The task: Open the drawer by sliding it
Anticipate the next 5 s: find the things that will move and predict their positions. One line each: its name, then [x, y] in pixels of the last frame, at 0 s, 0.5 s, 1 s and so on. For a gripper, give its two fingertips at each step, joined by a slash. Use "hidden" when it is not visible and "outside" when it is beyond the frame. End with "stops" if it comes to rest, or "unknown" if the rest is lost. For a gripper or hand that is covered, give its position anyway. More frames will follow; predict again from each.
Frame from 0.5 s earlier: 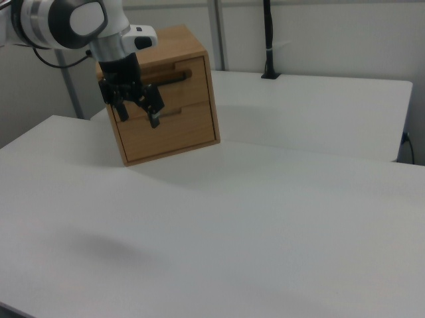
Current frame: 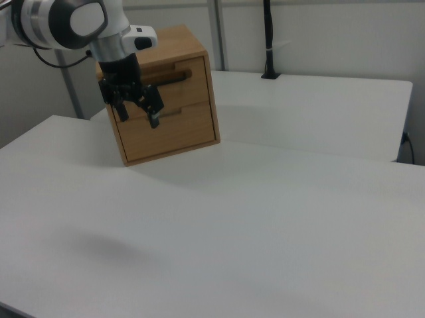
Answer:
gripper: [156, 126]/[128, 120] [156, 126]/[128, 120] [157, 126]/[128, 121] [169, 125]/[138, 122] [176, 117]/[153, 96] [177, 112]/[172, 95] [169, 102]/[166, 92] [172, 102]/[166, 82] [169, 94]/[164, 78] [159, 92]/[157, 84] [159, 90]/[157, 85]

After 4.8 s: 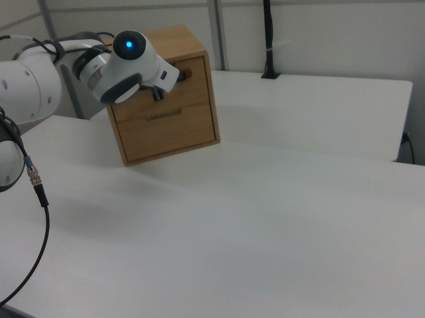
wooden drawer with black handle: [158, 86] [158, 87] [159, 87] [159, 88] [162, 90] [164, 93] [167, 98] [171, 103] [175, 108] [178, 113] [178, 115]
gripper: [159, 90]/[157, 85] [159, 90]/[158, 85] [160, 90]/[158, 86] [162, 92]/[160, 88] [164, 96]/[162, 91] [172, 101]/[170, 96] [175, 106]/[173, 101] [180, 114]/[177, 110] [185, 122]/[182, 118] [191, 129]/[188, 125] [196, 129]/[184, 117]

